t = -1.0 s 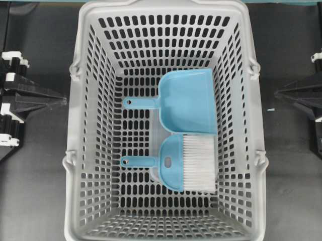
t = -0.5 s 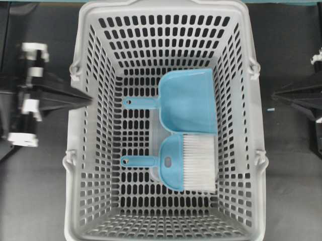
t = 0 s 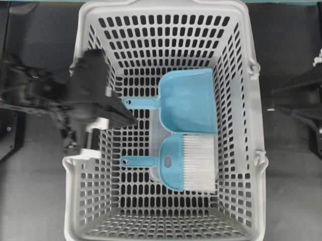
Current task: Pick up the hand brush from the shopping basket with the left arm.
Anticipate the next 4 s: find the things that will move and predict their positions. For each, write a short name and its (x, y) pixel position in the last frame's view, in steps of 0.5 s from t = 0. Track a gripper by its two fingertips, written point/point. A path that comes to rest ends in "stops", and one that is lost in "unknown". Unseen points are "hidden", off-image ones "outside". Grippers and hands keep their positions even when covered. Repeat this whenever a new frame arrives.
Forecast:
blue hand brush with white bristles: (177, 162) (177, 162) (177, 162) (177, 162) (177, 161) (177, 160) (179, 145) (182, 144) (184, 147)
robot's left gripper: (138, 122)/(137, 126) (149, 123)/(149, 162) (145, 146)/(146, 183) (140, 144)/(140, 179) (141, 148)/(141, 180) (141, 160)/(141, 171) (136, 147)/(136, 161) (137, 141)/(136, 156) (140, 143)/(139, 157)
robot's right gripper: (285, 110)/(283, 83) (290, 118)/(287, 72) (290, 118)/(287, 72) (289, 119)/(286, 74) (289, 120)/(285, 75) (289, 120)/(285, 76) (288, 121)/(285, 76) (292, 120)/(288, 75) (293, 119)/(289, 75)

